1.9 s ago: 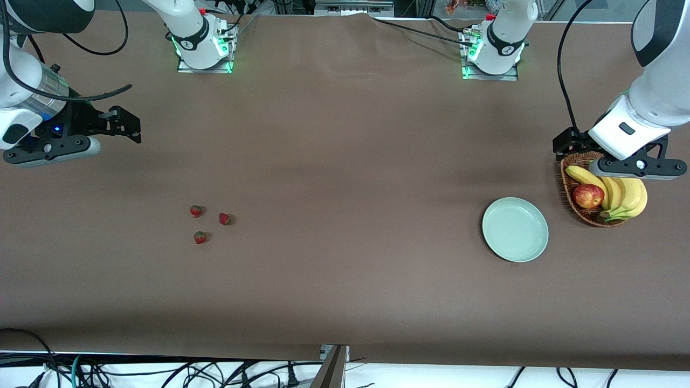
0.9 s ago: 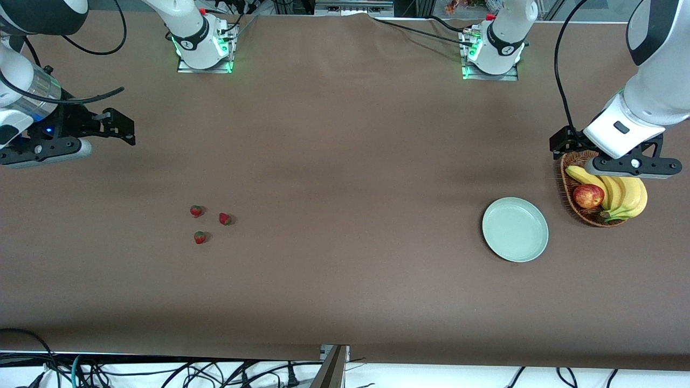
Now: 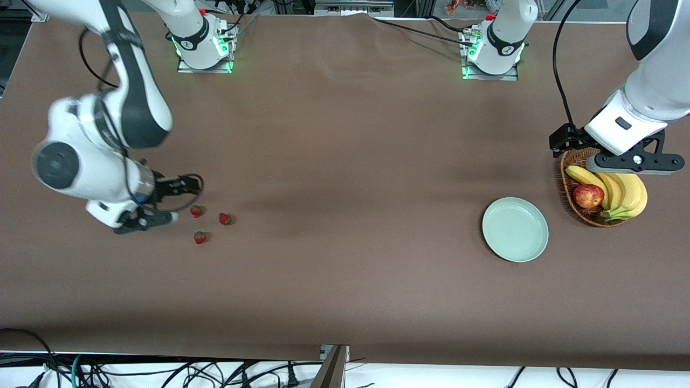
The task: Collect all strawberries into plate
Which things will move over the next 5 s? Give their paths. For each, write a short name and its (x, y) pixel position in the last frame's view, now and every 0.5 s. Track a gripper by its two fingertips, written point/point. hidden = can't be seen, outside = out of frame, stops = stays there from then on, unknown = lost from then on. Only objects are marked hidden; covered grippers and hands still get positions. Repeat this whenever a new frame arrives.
robot's right gripper: (161, 199)/(195, 192) (202, 214)/(231, 208) (213, 219)/(241, 213) (215, 221)/(240, 216) (217, 222)/(235, 218) (222, 222)/(231, 220) (237, 228)/(248, 226) (309, 209)/(319, 209) (364, 194)/(375, 195) (385, 181)/(395, 181) (378, 186)/(398, 188)

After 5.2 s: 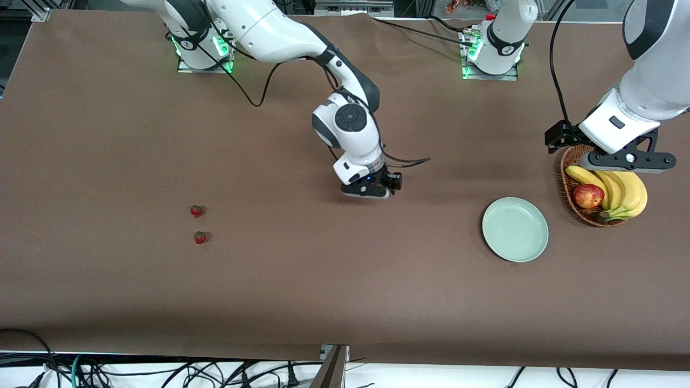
red strawberry: hidden (395, 179) (395, 179) hidden hidden hidden hidden hidden hidden hidden (514, 253)
red strawberry: (196, 211) (196, 211) hidden hidden hidden (196, 211) (196, 211) (196, 211) (218, 210) (248, 209) (325, 191)
robot's left gripper: (551, 149)/(596, 151) (551, 149)/(595, 151) (543, 151)/(585, 154) (456, 180)/(491, 177) (401, 186)/(431, 180) (382, 179)/(408, 174) (386, 180)/(397, 178) (412, 194)/(422, 192) (489, 216)/(500, 217) (503, 226)/(516, 230) (502, 227)/(532, 235)
robot's right gripper: (372, 190)/(393, 192) (318, 200)/(346, 203) (250, 204)/(280, 201) (190, 209)/(219, 202) (178, 215)/(203, 209) (181, 210)/(205, 205) (184, 211)/(206, 206) (189, 211)/(203, 208) (198, 212)/(207, 210) (238, 209)/(247, 208) (318, 188)/(327, 189)

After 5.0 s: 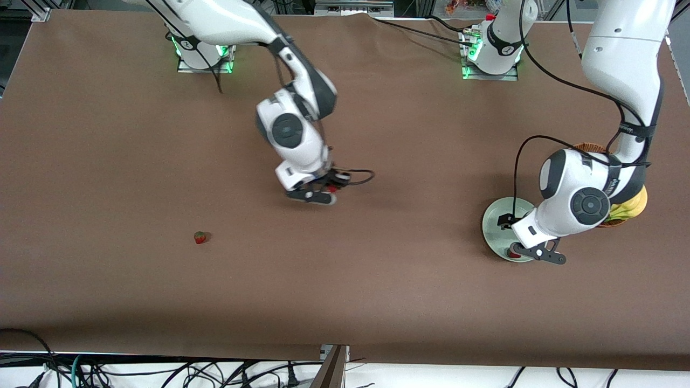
red strawberry: (333, 189) (360, 187) (373, 186) (371, 186) (371, 186) hidden hidden hidden hidden hidden (497, 226)
red strawberry: (201, 237) (201, 237) (201, 237) (201, 237) hidden hidden (201, 237) (201, 237) (201, 237) (227, 233) (294, 212)
robot's left gripper: (503, 227)/(534, 234) (503, 211)/(535, 219) (478, 204)/(508, 213) (436, 203)/(466, 206) (373, 191)/(401, 185) (363, 192)/(386, 184) (366, 187)/(380, 182) (376, 192)/(386, 188) (443, 210)/(454, 207) (493, 218)/(504, 220) (496, 219)/(510, 223)
robot's right gripper: (327, 186)/(337, 187) (367, 184)/(376, 186) (354, 190)/(376, 197) (277, 211)/(305, 212) (198, 238)/(224, 231) (190, 237)/(214, 230) (188, 237)/(209, 231) (190, 237)/(208, 232) (196, 237)/(207, 233) (215, 236)/(225, 234) (294, 209)/(304, 210)

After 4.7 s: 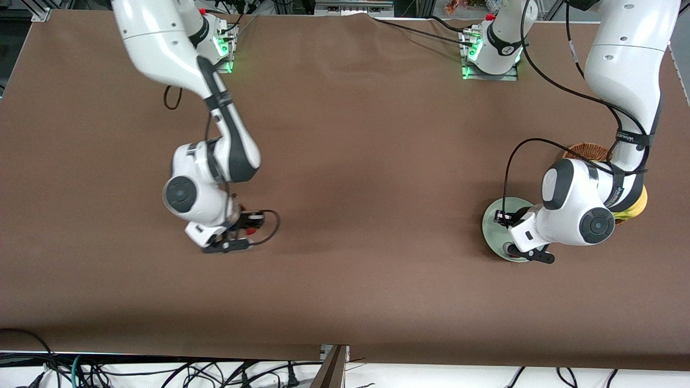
red strawberry: (250, 228) (329, 199) hidden hidden hidden (363, 199) hidden hidden hidden hidden (504, 231)
robot's left gripper: (496, 219)/(507, 221) (491, 218)/(514, 225) (476, 216)/(504, 221) (471, 216)/(499, 219) (411, 207)/(440, 204) (362, 203)/(389, 198) (348, 197)/(373, 194) (354, 200)/(364, 199) (378, 218)/(388, 216) (442, 224)/(453, 225) (504, 225)/(515, 228)
robot's right gripper: (248, 227)/(258, 226) (326, 196)/(336, 197) (360, 192)/(369, 195) (331, 201)/(356, 209) (282, 208)/(314, 216) (218, 172)/(256, 174) (154, 157)/(193, 155) (113, 134)/(154, 131) (108, 141)/(150, 138) (95, 142)/(138, 140) (96, 143)/(139, 142)

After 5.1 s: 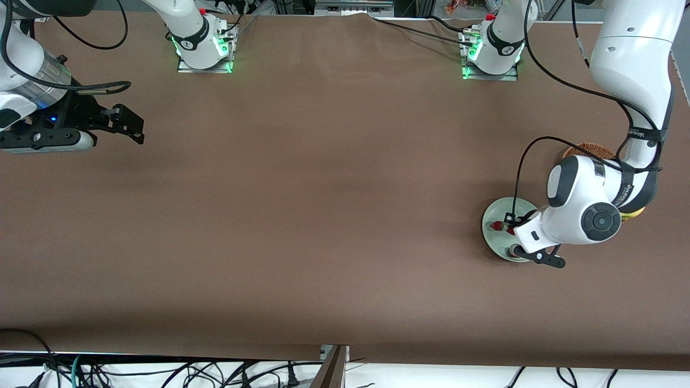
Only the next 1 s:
red strawberry: (512, 230) hidden (535, 230)
robot's left gripper: (509, 224)/(520, 227) (513, 216)/(539, 225) (545, 176)/(588, 185)

